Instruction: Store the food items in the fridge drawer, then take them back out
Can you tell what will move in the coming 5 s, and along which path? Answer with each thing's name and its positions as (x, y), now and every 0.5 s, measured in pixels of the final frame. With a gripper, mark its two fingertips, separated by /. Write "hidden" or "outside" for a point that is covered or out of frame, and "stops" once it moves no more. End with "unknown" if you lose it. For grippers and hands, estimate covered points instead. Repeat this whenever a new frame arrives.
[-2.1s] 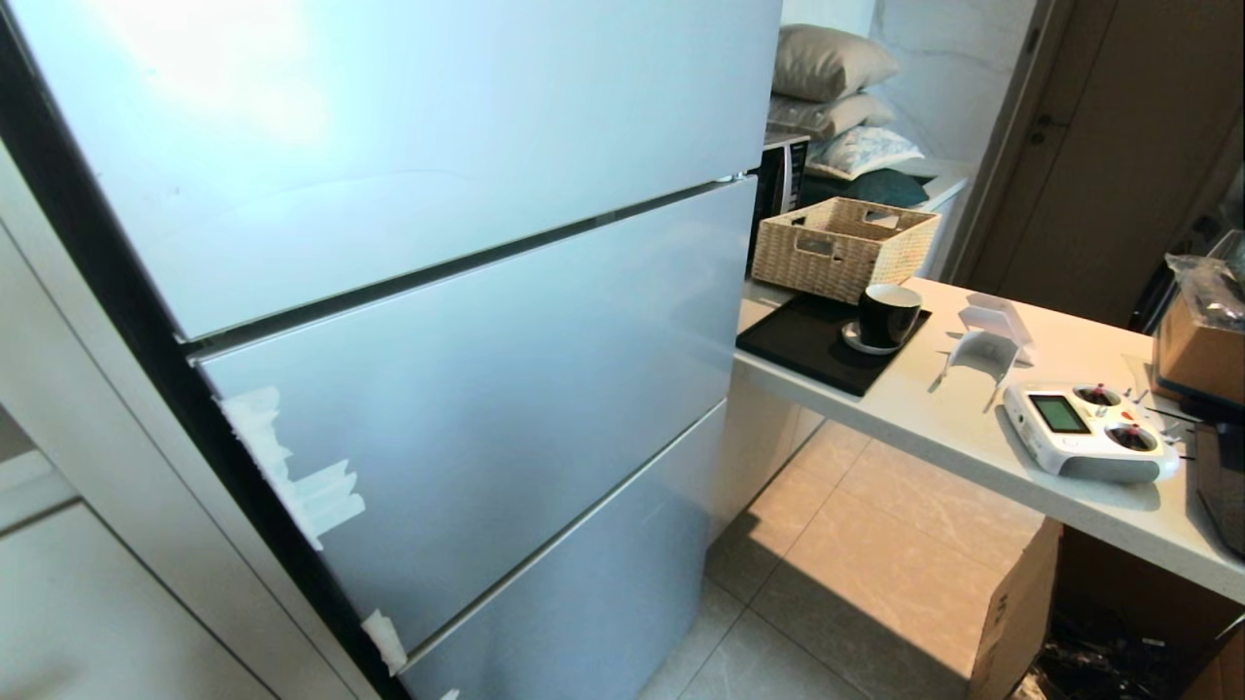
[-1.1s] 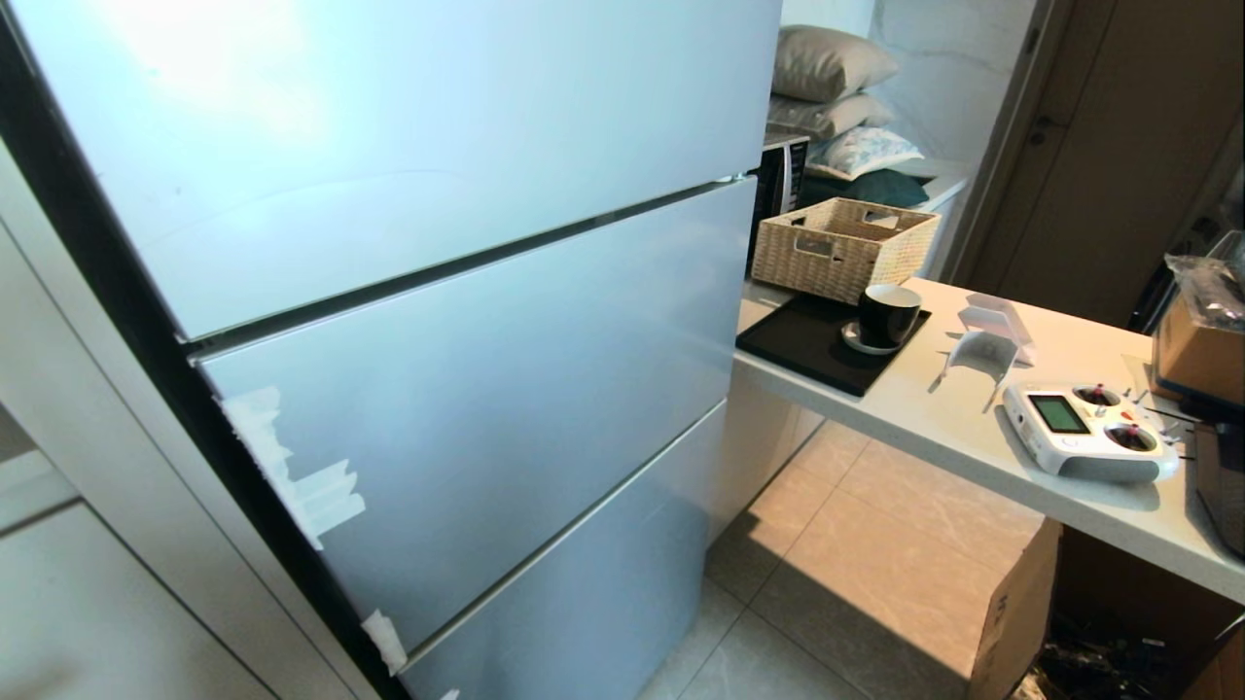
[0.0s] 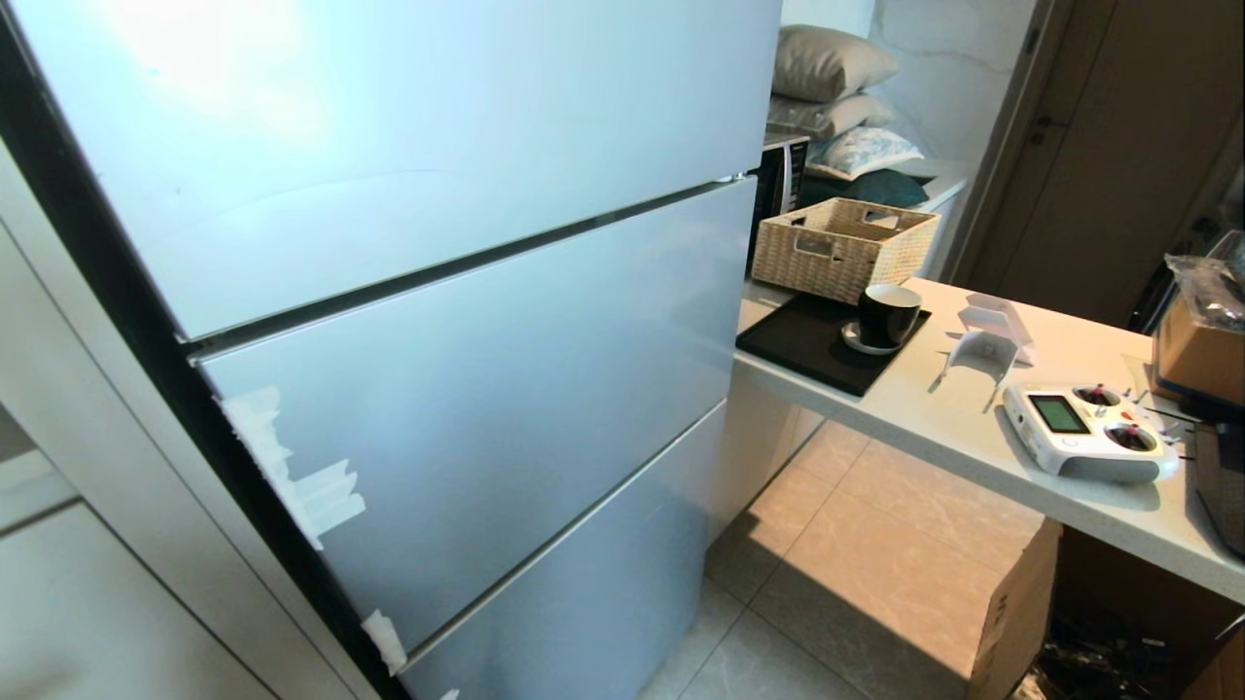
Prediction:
left gripper: outside outside (107, 566)/(101, 583) (206, 448)/(208, 464) (231, 436)/(233, 449) (245, 450)/(247, 464) (257, 498)/(258, 513) (266, 596)/(265, 614) (232, 583)/(230, 602) (197, 477)/(195, 495) (227, 443)/(228, 457)

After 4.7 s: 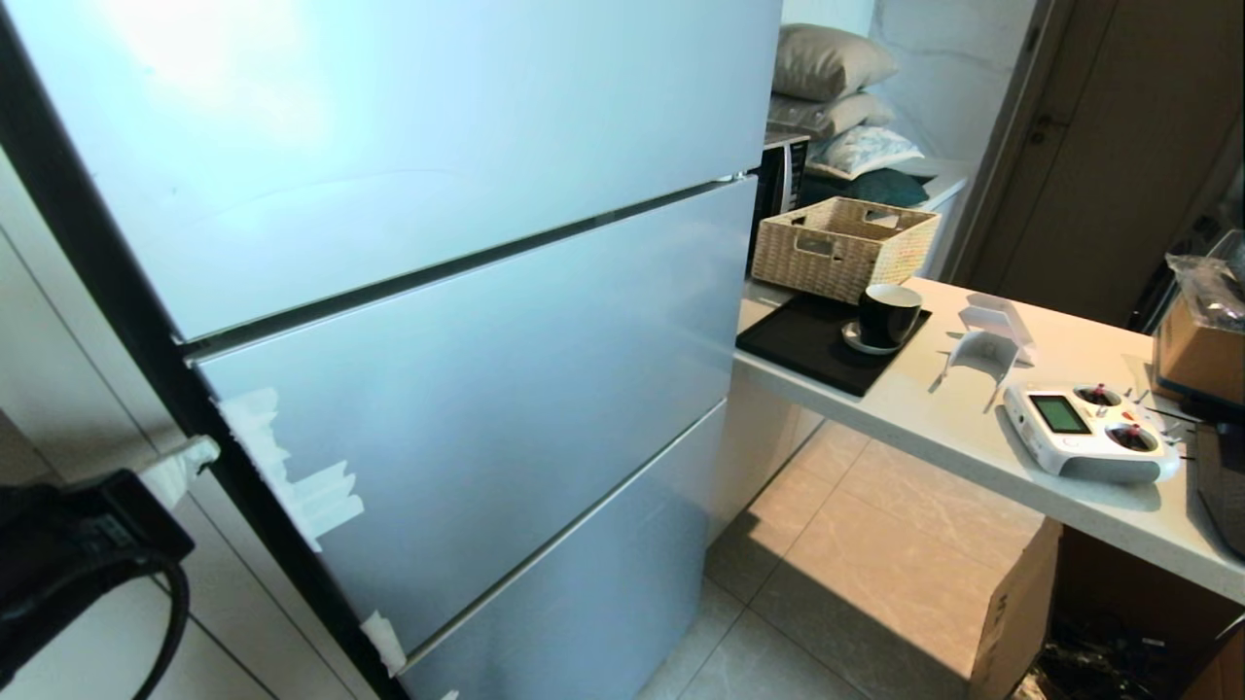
silver fridge door with white tape: (502, 389) (502, 389) (502, 389) (515, 413) (539, 439) (722, 469) (914, 474) (991, 417) (978, 366) (1008, 381) (1038, 397)
clear plastic fridge drawer: hidden hidden hidden hidden hidden hidden (510, 402) (510, 402) (510, 402) (549, 398) (589, 393)
small orange pumpkin: hidden hidden hidden hidden hidden hidden (449, 389) (449, 389) (449, 389) (488, 383) (526, 377)
red pomegranate: hidden hidden hidden hidden hidden hidden (547, 321) (547, 321) (547, 321) (583, 318) (620, 316)
left gripper: (210, 445)/(210, 463) (234, 442)/(237, 456) (249, 455)/(253, 469) (279, 482)/(283, 498) (335, 539)/(339, 556) (326, 566)/(326, 583) (292, 552)/(290, 570) (103, 616)/(101, 636) outside outside outside

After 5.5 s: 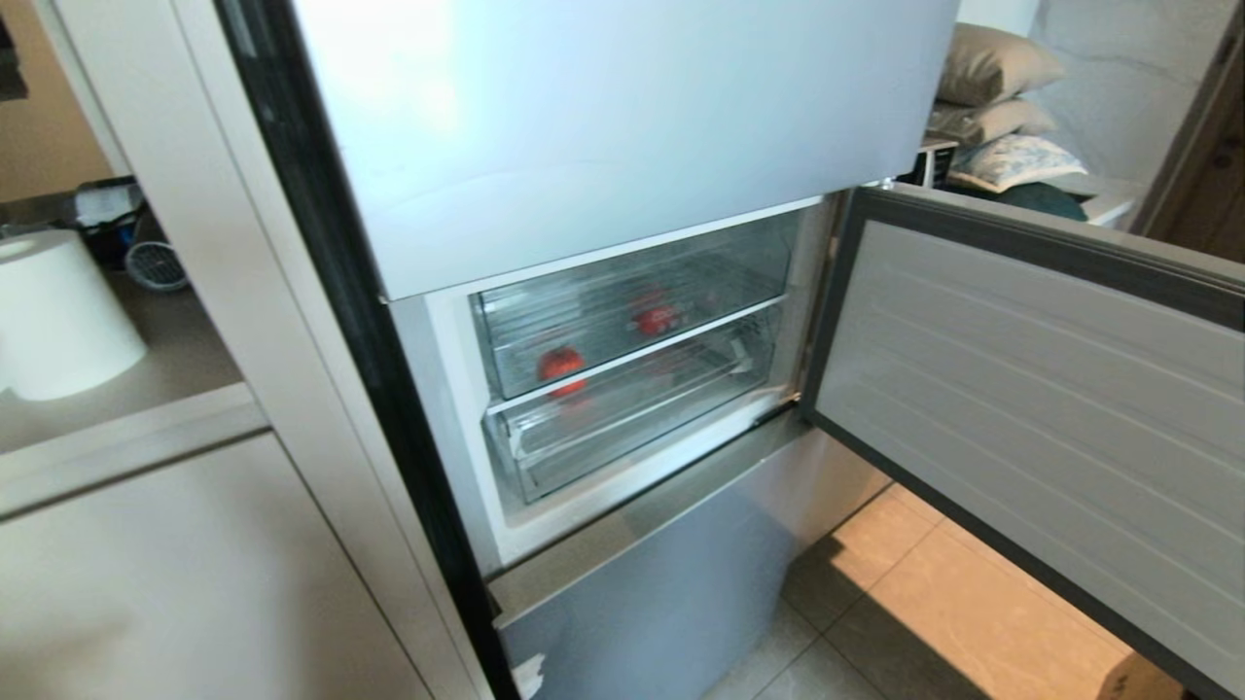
silver fridge door with white tape: (1066, 412) (1175, 422) hidden hidden hidden hidden hidden hidden hidden hidden hidden
clear plastic fridge drawer: (626, 389) (801, 400) (998, 441) (1043, 456) (1058, 463) stops
small orange pumpkin: (562, 371) (716, 373) (882, 395) (925, 403) (941, 406) stops
red pomegranate: (654, 313) (817, 328) (1005, 366) (1054, 378) (1074, 383) stops
right gripper: outside outside outside outside outside (991, 527)/(1038, 520) (937, 505)/(1008, 496) (907, 487)/(986, 480) (883, 473)/(967, 467) (873, 467)/(951, 461) (868, 464)/(921, 457)

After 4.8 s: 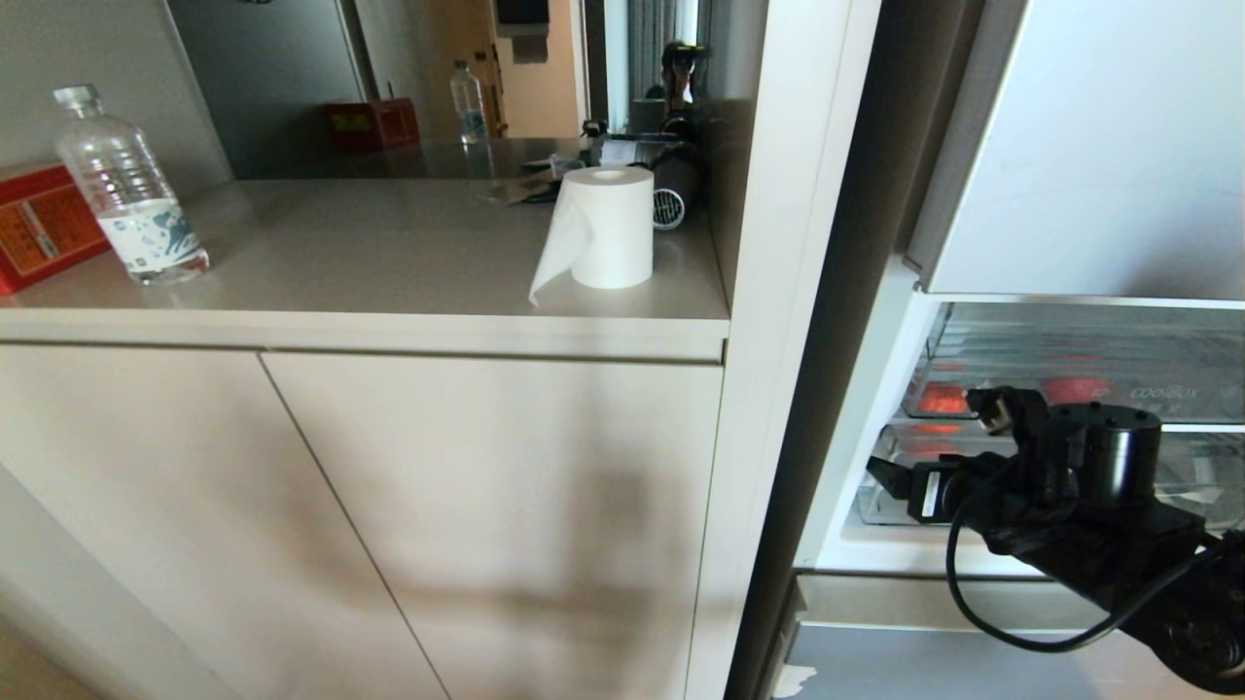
clear plastic fridge drawer: (1058, 463) (1059, 463) (1060, 463) (1076, 482) (1089, 506) (1089, 506) (1089, 506) (1089, 506) (1091, 508) (1102, 528) (1118, 563)
small orange pumpkin: (941, 406) (941, 406) (941, 406) (955, 426) (971, 455) (969, 455) (969, 455) (969, 455) (971, 457) (988, 476) (1017, 514)
red pomegranate: (1074, 383) (1074, 383) (1074, 383) (1098, 400) (1124, 423) (1117, 420) (1117, 420) (1117, 420) (1118, 422) (1137, 438) (1176, 470)
right gripper: (868, 463)/(941, 457) (870, 465)/(900, 458) (883, 465)/(897, 463) (910, 495)/(925, 492) (976, 550)/(1004, 541) (1032, 563)/(1105, 545) (1013, 495)/(1105, 483) (965, 456)/(1030, 442) (959, 469)/(1007, 452) (993, 522)/(1039, 504) (1042, 571)/(1092, 560)

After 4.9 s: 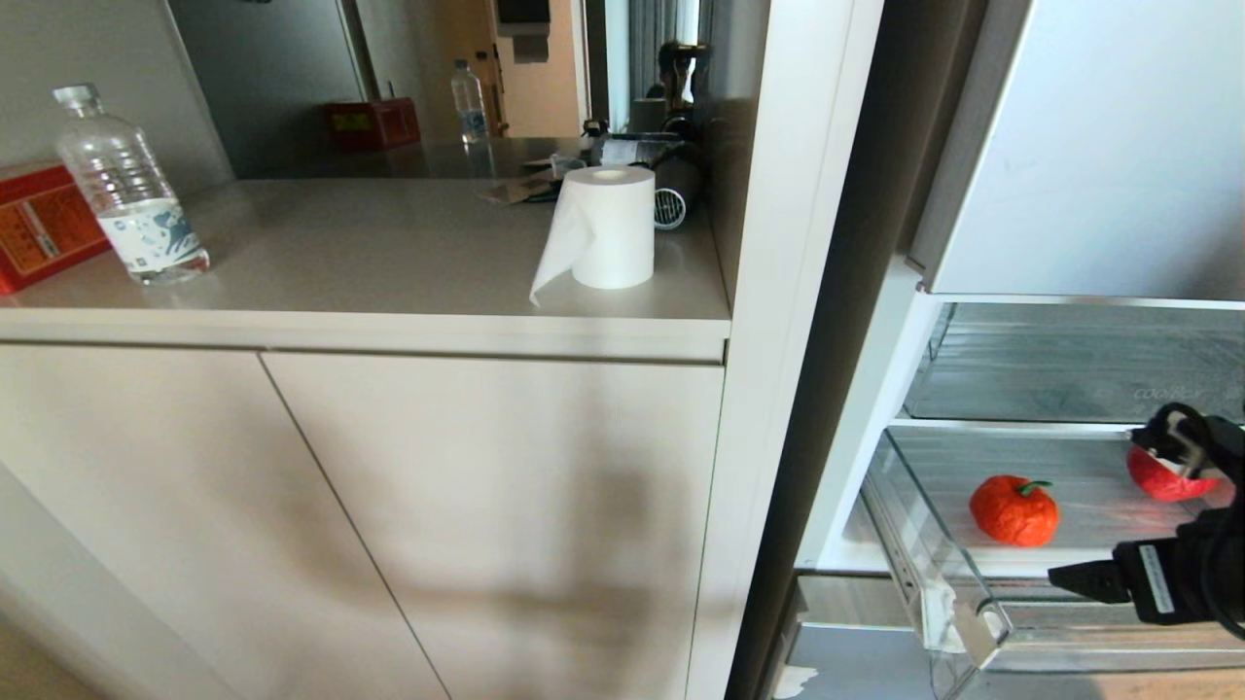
clear plastic fridge drawer: (1117, 560) (1127, 579) (1136, 595) (1136, 595) (1136, 595) (1136, 595) (1136, 595) (1136, 595) (1122, 590) (1069, 571) (1016, 552)
small orange pumpkin: (1014, 509) (1038, 545) (1058, 576) (1058, 576) (1055, 577) (1073, 573) (1138, 567) (1237, 599) hidden hidden hidden
red pomegranate: (1173, 467) (1195, 493) (1214, 515) (1214, 515) (1214, 515) (1214, 515) (1214, 515) (1214, 515) (1196, 508) (1130, 479) (1064, 451)
right gripper: (1049, 576)/(1097, 564) (1001, 544)/(1062, 532) (961, 519)/(1034, 505) (972, 534)/(1059, 516) (990, 547)/(1072, 529) (1011, 542)/(1093, 526) (1086, 530)/(1154, 521) (1213, 549)/(1237, 539) outside outside outside

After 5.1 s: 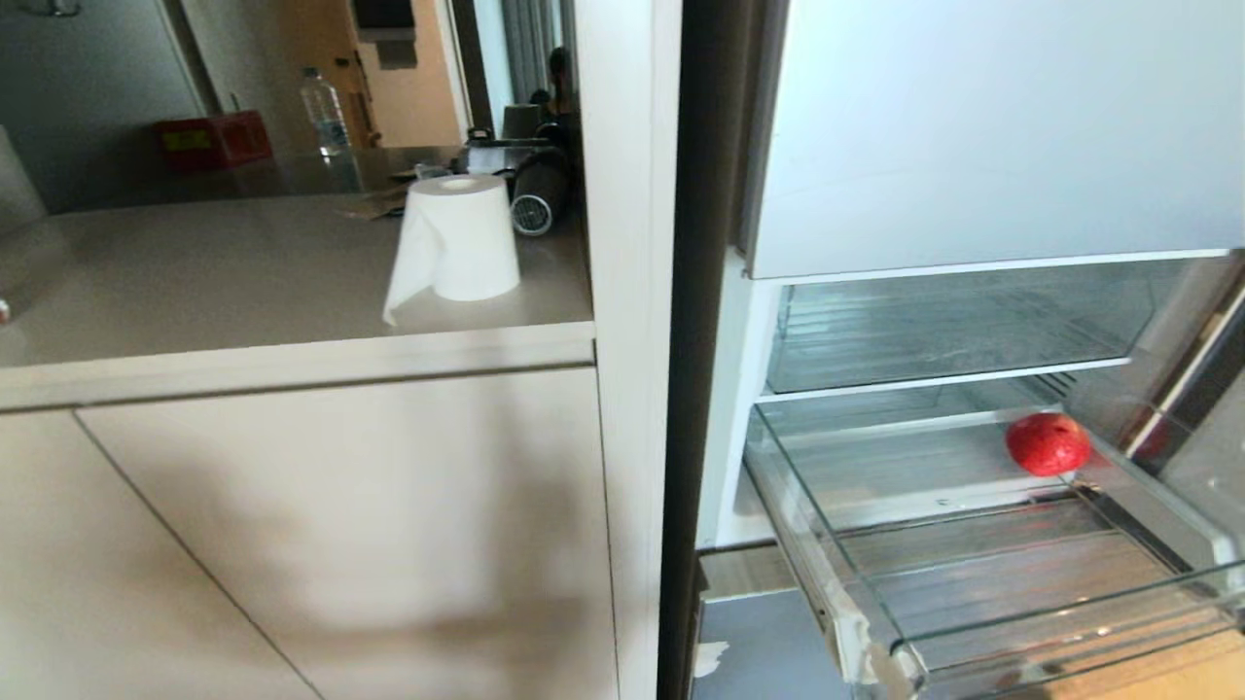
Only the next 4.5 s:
silver fridge door with white tape: (1233, 486) (1136, 407) (1025, 391) (1012, 385) stops
clear plastic fridge drawer: (1002, 546) (821, 504) (646, 488) (628, 490) stops
red pomegranate: (1047, 443) (858, 397) (694, 373) (679, 373) stops

